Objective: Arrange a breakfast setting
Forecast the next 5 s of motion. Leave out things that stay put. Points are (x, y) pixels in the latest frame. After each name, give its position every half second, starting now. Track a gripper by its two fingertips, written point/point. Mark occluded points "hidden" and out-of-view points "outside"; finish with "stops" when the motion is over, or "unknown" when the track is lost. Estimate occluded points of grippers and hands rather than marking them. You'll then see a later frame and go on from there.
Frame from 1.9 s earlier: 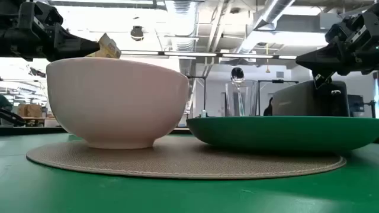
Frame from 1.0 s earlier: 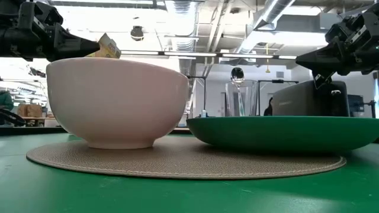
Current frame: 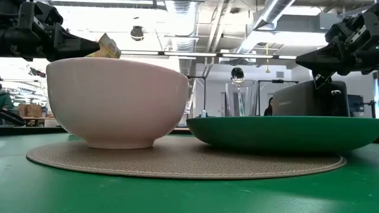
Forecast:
robot's left gripper: (99, 49)/(99, 49) (99, 48)/(99, 48) (99, 48)/(99, 48) (97, 38)/(97, 38) (100, 43)/(100, 42) (102, 45)/(99, 38) (100, 40)/(97, 30) (100, 32)/(100, 23) (99, 15)/(103, 9) (91, 25)/(96, 24) (92, 43)/(95, 46)

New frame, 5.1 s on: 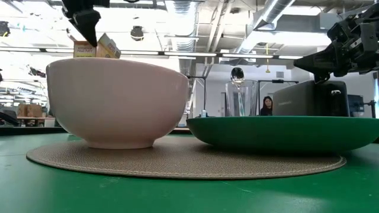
panda cereal box: (94, 90) (91, 90) (88, 90) (84, 84) (85, 62) (90, 34) (105, 13) (128, 7) (144, 3) (160, 0) (170, 0)
robot's left gripper: (91, 43)/(94, 46) (93, 61)/(95, 62) (95, 71)/(95, 71) (89, 66)/(89, 66) (90, 46)/(90, 46) (96, 20)/(96, 20) outside outside outside outside outside
robot's right gripper: (294, 63)/(293, 65) (294, 64)/(293, 65) (295, 64)/(293, 65) (294, 63)/(293, 65) (294, 63)/(293, 64) (296, 58)/(291, 67) (295, 56)/(289, 68) (292, 40)/(286, 48) (288, 16)/(283, 26) (283, 22)/(279, 30) (277, 23)/(276, 27)

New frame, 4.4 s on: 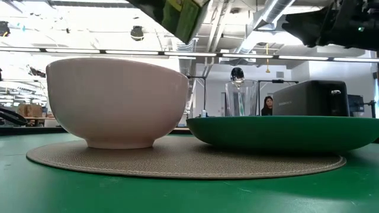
panda cereal box: (158, 0) (168, 0) (179, 0) (187, 0) (186, 0) (186, 0) (184, 0) (182, 0) (181, 0) (183, 0) (192, 0)
robot's right gripper: (286, 18)/(282, 27) (278, 21)/(277, 27) (274, 37)/(270, 40) (250, 20)/(253, 18) (229, 14)/(236, 10) (230, 15)/(242, 10) outside outside outside outside outside

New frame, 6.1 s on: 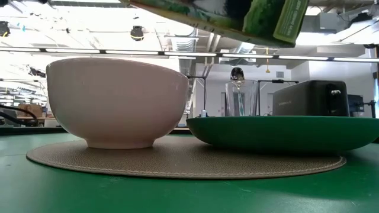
panda cereal box: (218, 0) (216, 16) (217, 23) (218, 18) (217, 26) (216, 28) (216, 31) (216, 30) (216, 30) (215, 27) (214, 25)
robot's left gripper: outside outside (80, 4)/outside (80, 5)/outside (80, 4)/outside (80, 4)/outside (80, 4)/outside (80, 4)/outside (80, 4)/outside (83, 10)/outside (84, 10)/outside
robot's right gripper: outside outside/(261, 4) outside/(257, 5) outside/(257, 2) outside/(255, 4) outside/(254, 4) outside/(252, 7) outside/(252, 7) outside/(251, 9) outside/(250, 1) outside/(250, 4)

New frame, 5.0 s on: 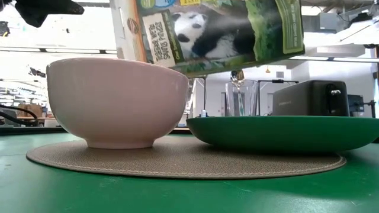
panda cereal box: (214, 25) (218, 33) (215, 25) (220, 14) (222, 9) (225, 0) (219, 0) (201, 0) (184, 0) (172, 0) (160, 0)
robot's left gripper: (84, 10)/outside (84, 10)/outside (84, 10)/outside (86, 7)/outside (88, 4)/outside (91, 9)/outside (107, 13)/outside (113, 12)/outside outside outside outside
robot's right gripper: outside/(250, 4) outside/(251, 10) outside/(250, 4) outside/(259, 7) outside/(260, 12) outside/(264, 5) outside outside outside outside outside

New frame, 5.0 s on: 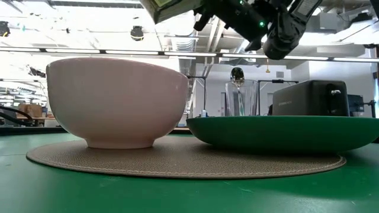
panda cereal box: (160, 0) (155, 0) (151, 0) (138, 0) (126, 0) (114, 27) (101, 55) (92, 79) (89, 88) stops
robot's left gripper: outside outside outside outside outside (105, 12)/(113, 14) (93, 52)/(102, 54) (84, 83)/(93, 84) (80, 89)/(90, 91) (79, 87)/(97, 90) (84, 87)/(101, 89)
robot's right gripper: outside outside outside/(203, 2) outside/(212, 4) outside outside outside outside stops

